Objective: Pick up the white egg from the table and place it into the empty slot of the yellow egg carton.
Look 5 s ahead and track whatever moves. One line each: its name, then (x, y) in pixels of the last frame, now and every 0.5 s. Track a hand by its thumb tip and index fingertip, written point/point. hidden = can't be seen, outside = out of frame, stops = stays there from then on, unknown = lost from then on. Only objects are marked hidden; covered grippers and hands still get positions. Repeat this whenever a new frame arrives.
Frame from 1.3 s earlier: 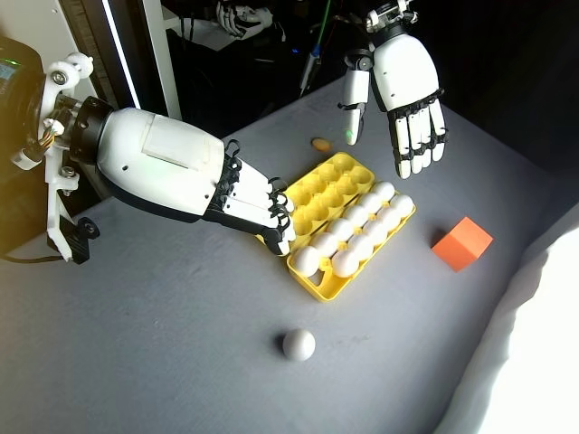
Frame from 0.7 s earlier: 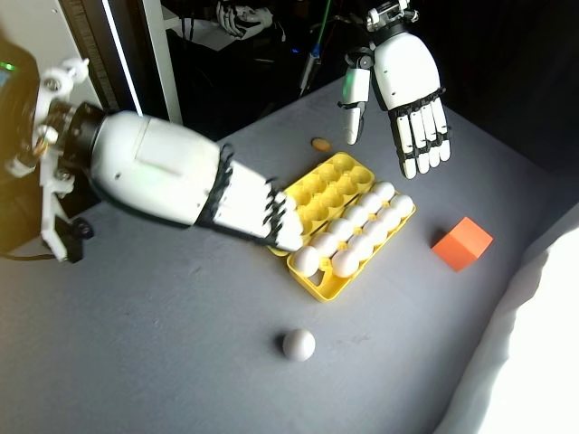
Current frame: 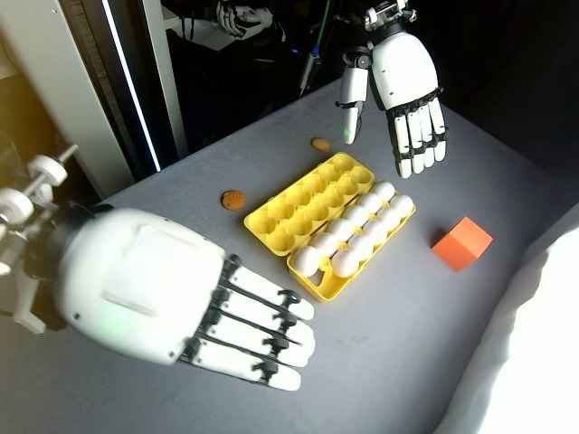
left robot hand: (231, 294)/(310, 312) (262, 314)/(333, 334) (287, 332)/(350, 354) (290, 334)/(347, 351) (293, 333)/(343, 346) (291, 335)/(335, 347) (288, 337)/(327, 348) (286, 338)/(320, 349) (290, 334)/(323, 344) (305, 315)/(343, 324) (313, 292)/(351, 291)

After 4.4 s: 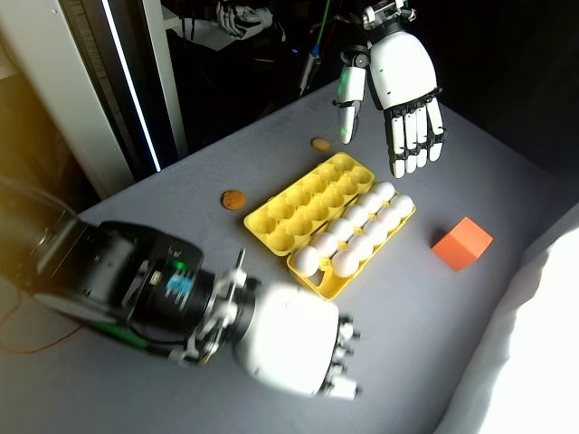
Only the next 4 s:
left robot hand: (304, 319)/(342, 330) (311, 297)/(349, 298) (315, 282)/(353, 277) (314, 280)/(350, 275) (314, 278)/(349, 273) (312, 273)/(355, 273) (309, 266)/(364, 272) (313, 270)/(378, 289) (318, 278)/(394, 316)

